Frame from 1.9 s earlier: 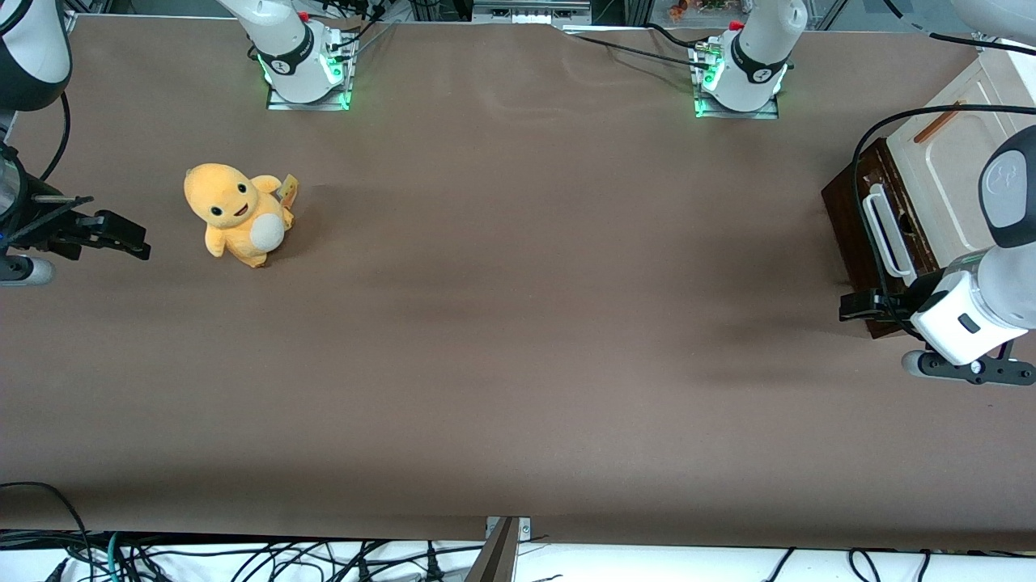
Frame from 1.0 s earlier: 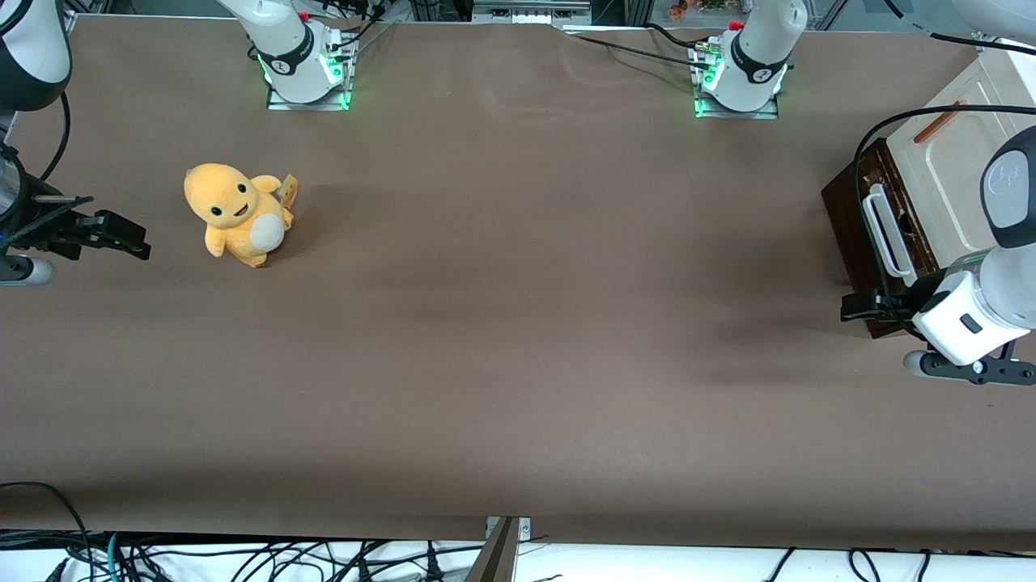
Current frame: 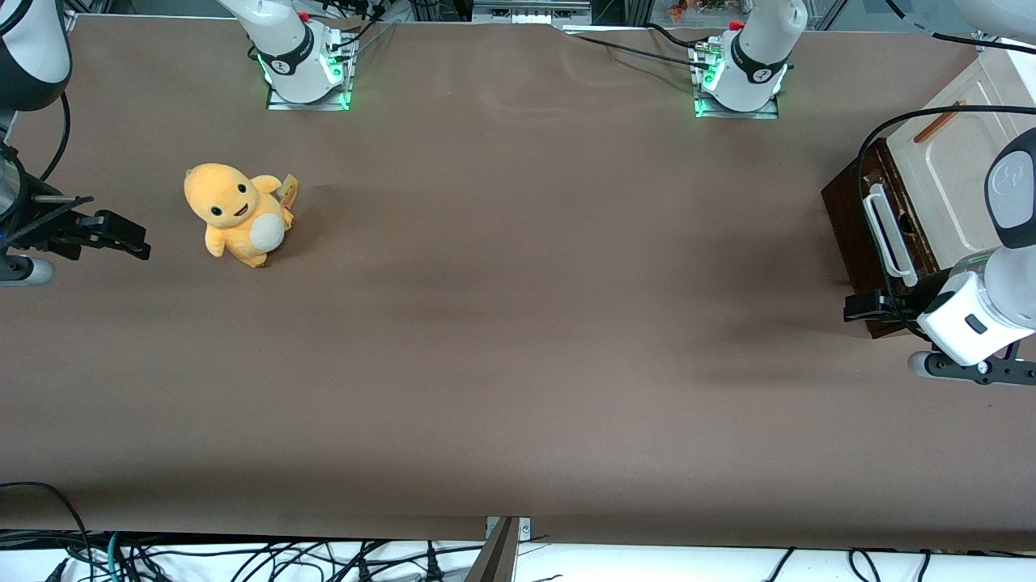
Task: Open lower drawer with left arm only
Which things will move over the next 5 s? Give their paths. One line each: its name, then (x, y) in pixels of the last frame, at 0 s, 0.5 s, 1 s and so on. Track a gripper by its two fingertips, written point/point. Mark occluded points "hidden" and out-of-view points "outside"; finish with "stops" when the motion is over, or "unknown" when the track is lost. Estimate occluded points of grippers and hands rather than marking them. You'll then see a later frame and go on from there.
right gripper: (845, 317)/(847, 299) (846, 317)/(848, 299) (847, 317)/(848, 299) (845, 310)/(846, 294) (844, 303)/(844, 288) (821, 299)/(821, 284) (826, 292)/(826, 279) (841, 279)/(841, 266) (856, 265)/(856, 254) (870, 255)/(870, 244) (878, 249)/(878, 237)

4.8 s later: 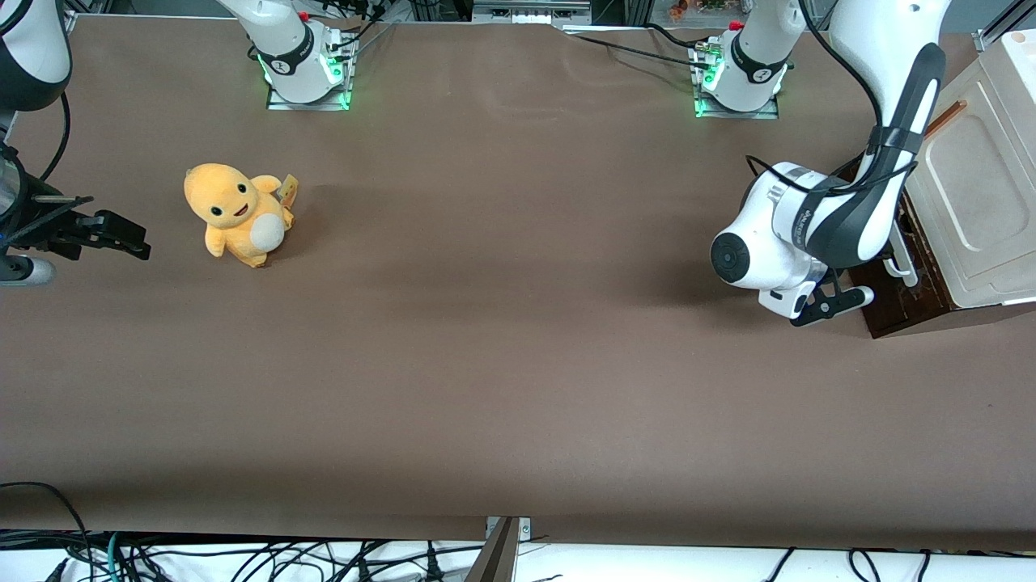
right gripper: (876, 251)/(876, 239) (879, 247)/(880, 236) (883, 243)/(885, 232) (886, 237)/(888, 227) (891, 233)/(891, 223) (894, 236)/(894, 226) (898, 238)/(898, 228) (901, 239)/(901, 231) (902, 241)/(903, 233) (898, 243)/(900, 236) (895, 244)/(896, 240)

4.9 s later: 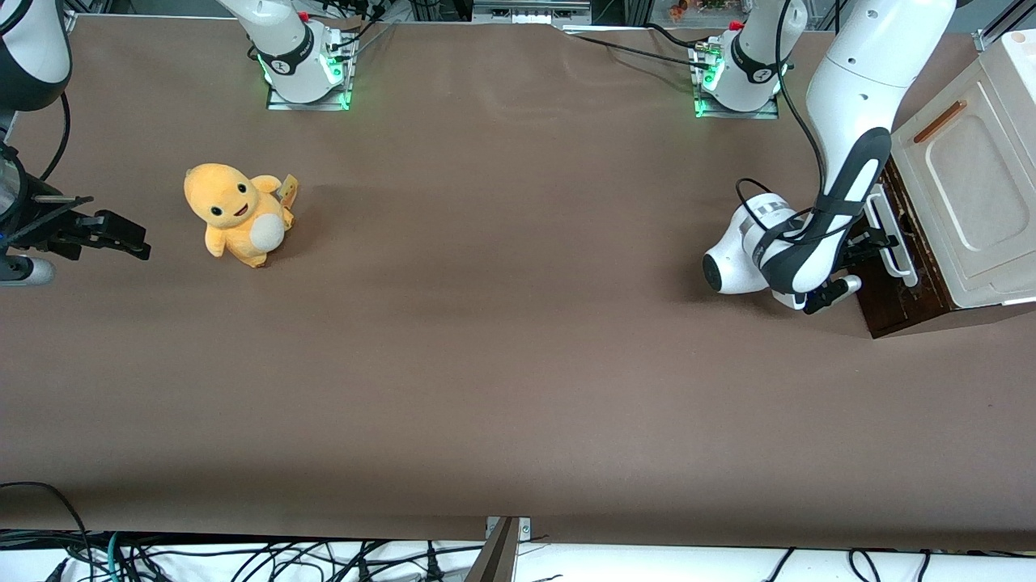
dark wooden drawer with white handle: (932, 233) (932, 233) (932, 233) (929, 233) (925, 233) (919, 233) (912, 233) (906, 233) (901, 233) stops
right gripper: (895, 244)/(897, 239) (893, 246)/(895, 241) (892, 247)/(894, 243) (888, 247)/(889, 243) (883, 247)/(885, 243) (876, 247)/(877, 243) (868, 248)/(869, 243) (862, 249)/(864, 244) (858, 249)/(859, 244) stops

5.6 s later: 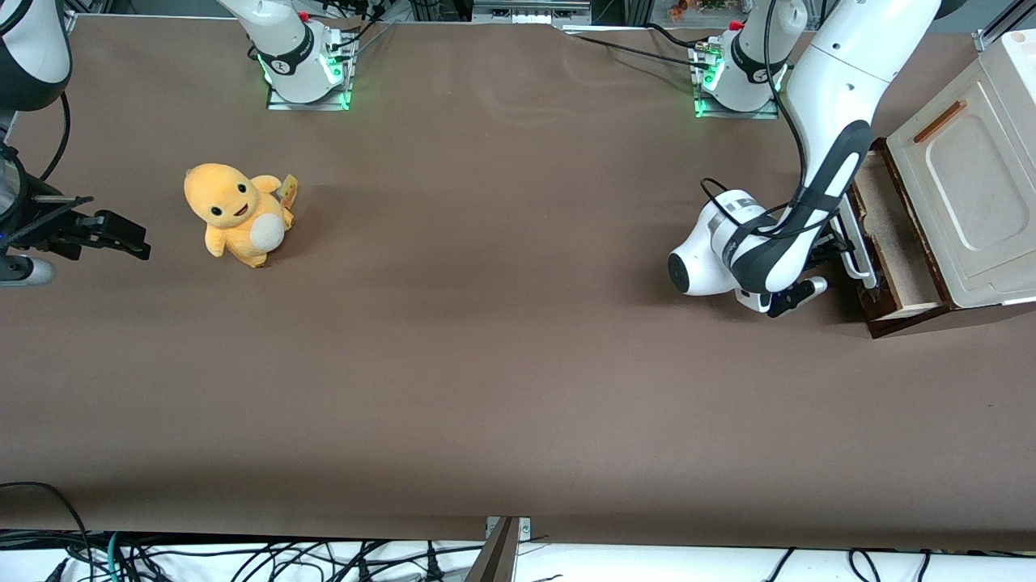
right gripper: (851, 249)/(853, 244) (844, 247)/(846, 242) (839, 241)/(841, 236) (842, 236)/(843, 227) (837, 240)/(838, 230) (828, 249)/(828, 238) (795, 261)/(795, 248) (765, 276)/(765, 262) (797, 271)/(797, 257) (826, 271)/(826, 255) (847, 276)/(847, 258)

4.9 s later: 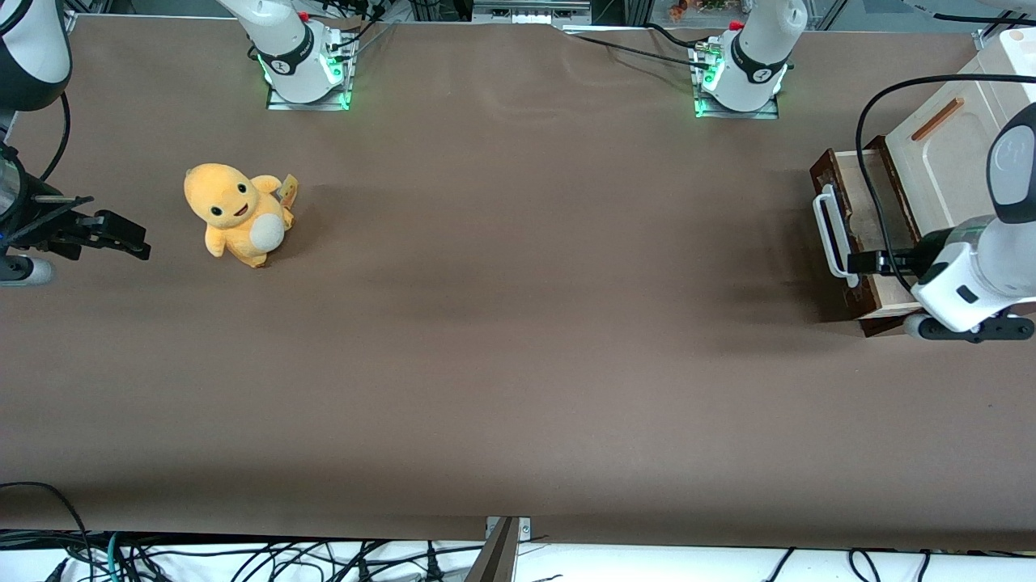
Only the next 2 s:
right gripper: (848, 272)/(848, 254) (841, 293)/(841, 276) (837, 306)/(839, 289) (843, 305)/(845, 287) (851, 304)/(852, 286)

